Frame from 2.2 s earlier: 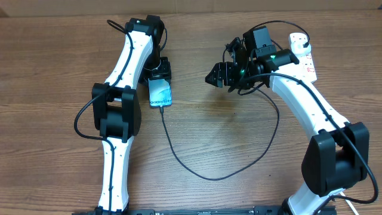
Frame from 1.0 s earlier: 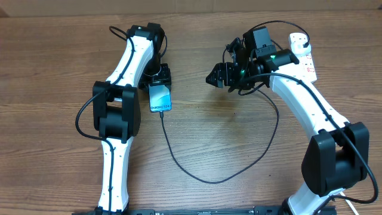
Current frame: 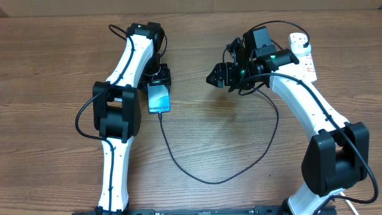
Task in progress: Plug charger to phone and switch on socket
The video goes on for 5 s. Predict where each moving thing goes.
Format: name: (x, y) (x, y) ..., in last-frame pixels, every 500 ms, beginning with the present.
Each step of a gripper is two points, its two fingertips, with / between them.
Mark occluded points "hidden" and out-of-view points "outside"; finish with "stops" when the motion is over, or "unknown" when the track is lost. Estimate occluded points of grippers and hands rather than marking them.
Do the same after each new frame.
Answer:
robot's left gripper: (149, 92)/(166, 90) (149, 92)/(166, 89) (146, 91)/(168, 89) (139, 57)/(166, 53) (114, 31)/(148, 24) (107, 26)/(144, 19) stops
robot's right gripper: (209, 82)/(227, 82) (210, 83)/(227, 84) (210, 83)/(228, 84) (208, 83)/(230, 84) (244, 65)/(270, 72) (331, 35)/(357, 53) (325, 47)/(348, 64) (314, 53)/(336, 68) stops

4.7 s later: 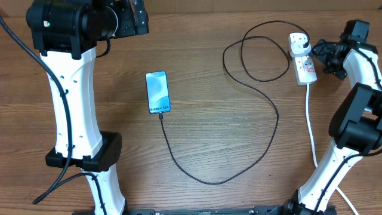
robot's right gripper: (314, 54)/(336, 68) (313, 56)/(335, 70) (312, 58)/(334, 72) (311, 58)/(333, 72) (311, 58)/(333, 72) (312, 55)/(334, 70) (311, 55)/(332, 70) (310, 55)/(332, 70) (310, 56)/(332, 70) (308, 57)/(331, 71) (301, 60)/(325, 73)

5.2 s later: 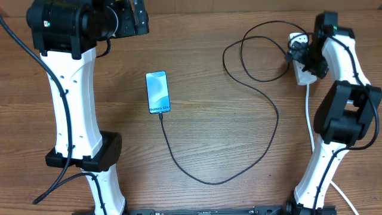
robot's left gripper: (107, 26)/(144, 19) (107, 26)/(144, 19) (107, 26)/(144, 19) (107, 26)/(144, 19) (107, 26)/(144, 19) (107, 26)/(144, 19) (107, 26)/(144, 19) (107, 26)/(144, 19) (107, 26)/(144, 19) (107, 26)/(144, 19) (110, 38)/(146, 32)
robot's right gripper: (290, 60)/(314, 71) (298, 34)/(325, 48) (311, 46)/(348, 57) (327, 79)/(366, 89) (316, 88)/(364, 82) (283, 99)/(323, 87) (266, 122)/(299, 112) (262, 126)/(294, 116) stops

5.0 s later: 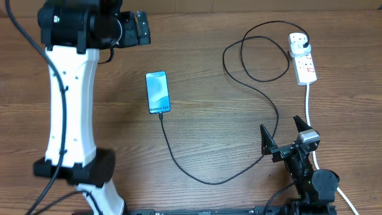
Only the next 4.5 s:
robot's left gripper: (109, 39)/(145, 33) (103, 66)/(139, 60) (93, 102)/(128, 97) (107, 121)/(139, 125) (108, 124)/(140, 129) stops

